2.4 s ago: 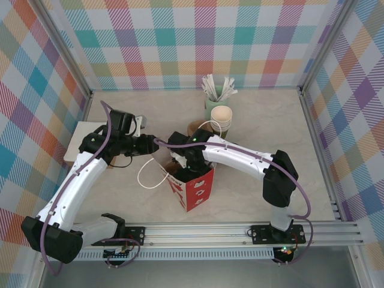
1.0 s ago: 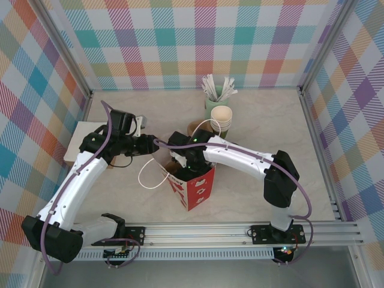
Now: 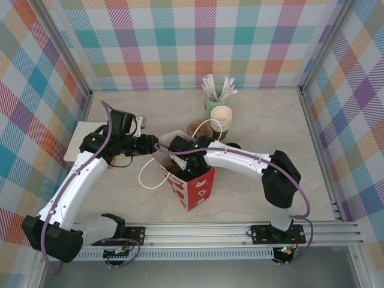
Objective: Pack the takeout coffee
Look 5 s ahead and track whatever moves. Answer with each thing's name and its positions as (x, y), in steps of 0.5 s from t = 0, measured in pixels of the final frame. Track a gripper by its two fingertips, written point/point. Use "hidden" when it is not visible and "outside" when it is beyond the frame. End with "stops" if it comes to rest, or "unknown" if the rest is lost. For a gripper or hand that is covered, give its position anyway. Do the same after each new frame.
green coffee cup with black lid: (191, 179) (191, 179) (191, 179) (191, 178) (192, 178) (193, 178) (193, 176) (192, 173) (194, 162) (200, 136) (198, 136)
robot's left gripper: (149, 146)/(157, 145) (149, 146)/(157, 145) (149, 146)/(157, 145) (152, 146)/(158, 145) (152, 146)/(158, 145) (144, 141)/(159, 140) (132, 136)/(152, 135) (129, 135)/(150, 136) (139, 133)/(157, 139) (157, 132)/(171, 149) (182, 134)/(193, 155)
robot's right gripper: (180, 190)/(195, 179) (180, 190)/(195, 179) (180, 191)/(195, 180) (180, 191)/(195, 180) (180, 191)/(195, 180) (182, 189)/(196, 178) (181, 183)/(196, 172) (179, 172)/(194, 161) (183, 160)/(200, 149) (191, 139)/(209, 129) (185, 136)/(202, 127)

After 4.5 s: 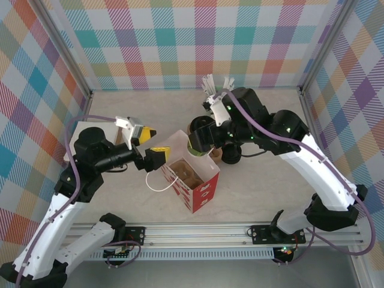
green coffee cup with black lid: (200, 136) (198, 136) (196, 136) (194, 137) (194, 142) (194, 144) (193, 148) (192, 154) (192, 160) (192, 166) (194, 171)
robot's left gripper: (157, 132)/(170, 149) (181, 134)/(193, 155) (187, 137)/(193, 151) (186, 139)/(191, 153) (184, 140)/(190, 154) (182, 141)/(188, 155) (171, 138)/(182, 161) (146, 138)/(165, 148) (152, 142)/(169, 147) (152, 147)/(167, 151) (152, 147)/(167, 151)
robot's right gripper: (191, 139)/(209, 129) (186, 136)/(202, 127) (186, 134)/(202, 127) (188, 139)/(209, 132) (186, 137)/(207, 133) (186, 139)/(204, 135) (186, 141)/(204, 137) (185, 152)/(202, 145) (183, 157)/(201, 148) (180, 166)/(197, 157) (183, 169)/(200, 159)

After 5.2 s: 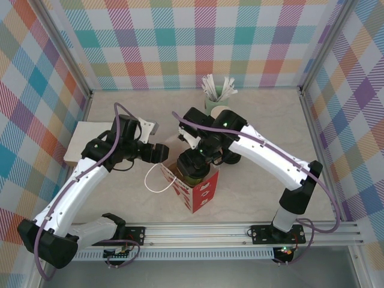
green coffee cup with black lid: (195, 172) (195, 173) (195, 175) (196, 177) (196, 178) stops
robot's right gripper: (185, 171)/(202, 161) (185, 175)/(202, 165) (186, 179)/(203, 169) (187, 181)/(203, 171) (188, 184)/(203, 173) (188, 186)/(204, 176) (188, 188)/(203, 177) stops

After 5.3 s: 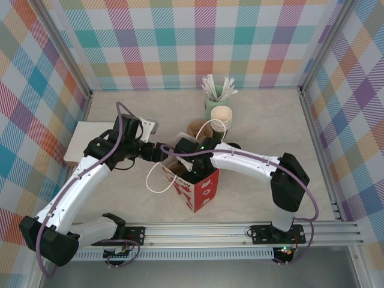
robot's left gripper: (150, 146)/(166, 151) (151, 146)/(167, 151) (151, 146)/(166, 151) (150, 146)/(167, 151) (151, 145)/(168, 150) (150, 142)/(168, 147) (149, 137)/(169, 142) (142, 131)/(163, 134) (130, 131)/(153, 135) (126, 132)/(150, 135) (127, 133)/(150, 136)
robot's right gripper: (187, 191)/(202, 180) (185, 190)/(203, 178) (181, 183)/(200, 171) (182, 172)/(202, 160) (184, 159)/(206, 147) (217, 131)/(242, 123) (244, 138)/(271, 136) (247, 132)/(271, 134) (245, 114)/(261, 116) (239, 92)/(248, 97) (236, 90)/(242, 95)

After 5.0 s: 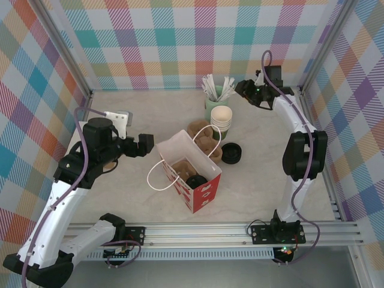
white wrapped straw: (225, 98) (225, 98) (225, 98) (226, 98) (234, 92) (247, 98) (236, 112) (209, 130) (196, 146) (197, 158) (197, 170)
robot's left gripper: (127, 133)/(150, 136) (127, 133)/(150, 137) (127, 133)/(150, 137) (126, 135)/(150, 138) (126, 137)/(150, 140) (121, 137)/(145, 139) (115, 138)/(140, 139) (115, 138)/(140, 138) (114, 138)/(139, 138) (116, 140)/(141, 139) (103, 141)/(125, 135)
robot's right gripper: (236, 90)/(242, 95) (234, 92)/(238, 95) (233, 89)/(236, 92) (235, 92)/(235, 92) (247, 81)/(247, 82) (262, 87)/(262, 87) (260, 98)/(261, 98) (226, 118)/(227, 118) (191, 130)/(192, 130) (187, 126)/(193, 122) (220, 132)/(235, 125)

